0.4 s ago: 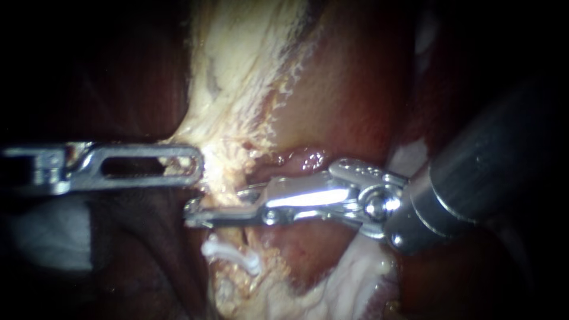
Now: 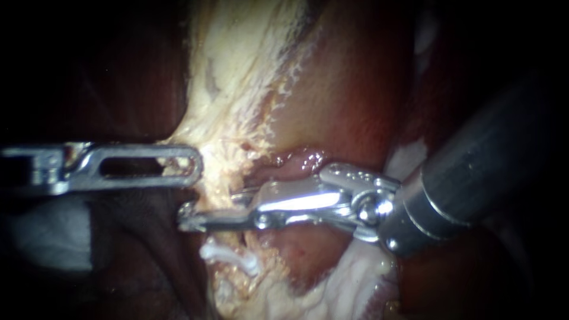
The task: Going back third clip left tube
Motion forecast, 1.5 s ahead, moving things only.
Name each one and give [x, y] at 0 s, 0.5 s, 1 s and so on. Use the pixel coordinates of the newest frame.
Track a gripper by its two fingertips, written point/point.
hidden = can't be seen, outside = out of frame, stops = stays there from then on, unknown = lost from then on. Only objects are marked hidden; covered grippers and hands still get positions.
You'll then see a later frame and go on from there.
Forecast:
white surgical clip: [212, 212] [216, 205] [212, 209] [223, 207]
right gripper: [182, 209]/[180, 226] [236, 182]/[201, 242] [288, 172]/[294, 236] [339, 158]/[348, 228]

